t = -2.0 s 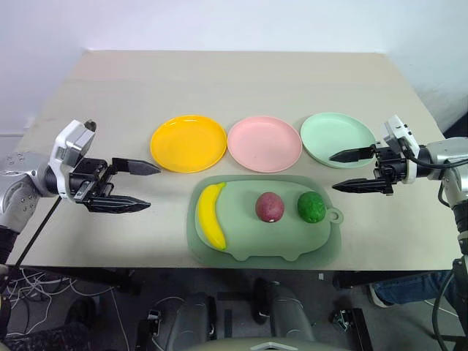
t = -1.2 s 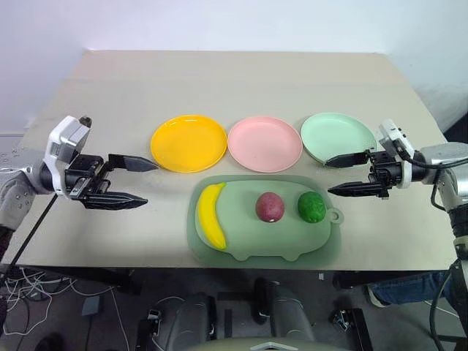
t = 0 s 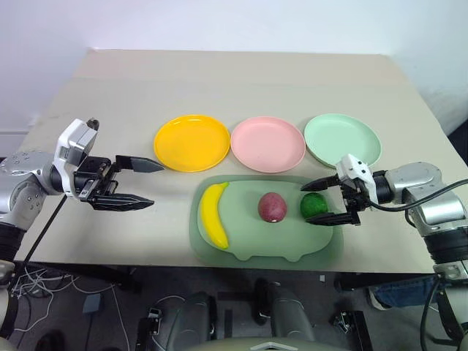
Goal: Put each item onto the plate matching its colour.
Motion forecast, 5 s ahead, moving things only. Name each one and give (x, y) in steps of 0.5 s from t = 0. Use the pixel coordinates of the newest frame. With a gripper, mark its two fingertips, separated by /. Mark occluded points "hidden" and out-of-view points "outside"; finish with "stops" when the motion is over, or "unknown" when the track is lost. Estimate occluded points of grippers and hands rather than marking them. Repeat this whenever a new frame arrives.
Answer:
green lime: (314, 208) (317, 204) (315, 175) (320, 137) (327, 135) (323, 132) (322, 132) (322, 132) (322, 132) (322, 132) hidden
purple-red passion fruit: (273, 208) (273, 208) (273, 208) (272, 208) (270, 207) (269, 207) (269, 207) (269, 207) (269, 207) (268, 200) (266, 154)
right gripper: (300, 189)/(305, 221) (303, 195)/(306, 223) (306, 169)/(304, 190) (312, 134)/(307, 150) (325, 131)/(318, 146) (344, 114)/(322, 131) (282, 148)/(279, 175) (266, 180)/(265, 210) (263, 186)/(264, 219) (265, 190)/(266, 215) (264, 148)/(260, 168)

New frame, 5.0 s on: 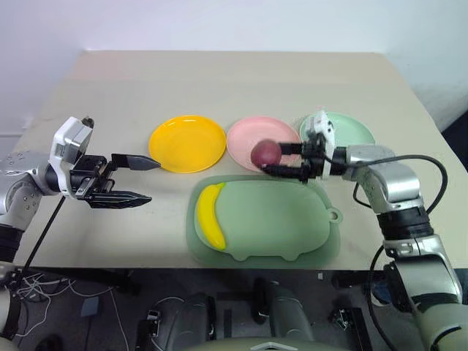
purple-red passion fruit: (266, 154) (284, 146) (282, 152) (279, 151) (284, 150) (287, 151) stops
left gripper: (161, 165)/(152, 199) (161, 165)/(152, 199) (162, 165)/(153, 199) (164, 165)/(155, 198) (166, 160)/(159, 193) (178, 136)/(183, 158) (182, 140)/(197, 159) (179, 159)/(200, 173) (180, 177)/(203, 185) (188, 183)/(211, 188) (192, 192)/(215, 197)
right gripper: (264, 148)/(260, 168) (283, 141)/(274, 156) (289, 136)/(278, 156) (312, 144)/(309, 168) (316, 167)/(321, 197) (316, 167)/(321, 197) (317, 163)/(322, 194) (315, 162)/(322, 192) (317, 157)/(323, 188) stops

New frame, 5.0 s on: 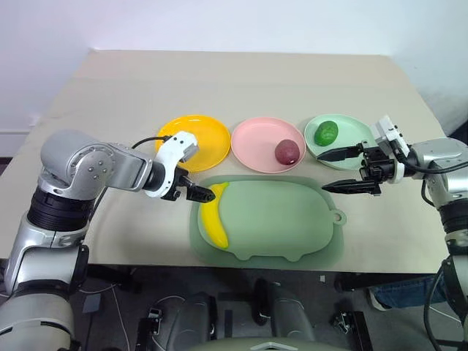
yellow banana: (212, 215) (212, 215) (215, 216) (215, 216) (215, 216) (215, 216) (214, 217) (211, 218) (202, 186) (187, 137) (183, 134)
left gripper: (192, 192)/(215, 197) (202, 196)/(224, 198) (200, 208)/(212, 194) (195, 200)/(206, 186) (197, 192)/(222, 195) (203, 201)/(232, 208) (202, 207)/(224, 214) (204, 216)/(223, 213) (195, 187)/(214, 181) (181, 146)/(195, 133) (180, 138)/(189, 125)
right gripper: (316, 158)/(321, 188) (314, 159)/(320, 189) (313, 158)/(317, 189) (312, 160)/(316, 190) (312, 160)/(316, 190) (308, 162)/(312, 192) (309, 161)/(312, 192) (308, 161)/(312, 192) (309, 160)/(312, 190) stops

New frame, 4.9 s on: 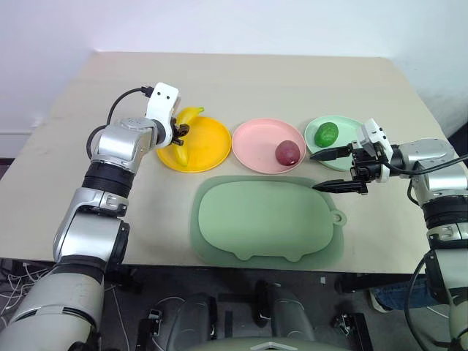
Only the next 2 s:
yellow banana: (183, 133) (184, 138) (186, 143) stops
left gripper: (181, 144)/(189, 129) (176, 114)/(192, 111) (171, 84)/(195, 93) (176, 118)/(185, 143) (178, 146)/(175, 181)
right gripper: (309, 157)/(312, 187) (307, 154)/(309, 184) (304, 151)/(306, 180) (303, 148)/(304, 177) (301, 146)/(301, 174)

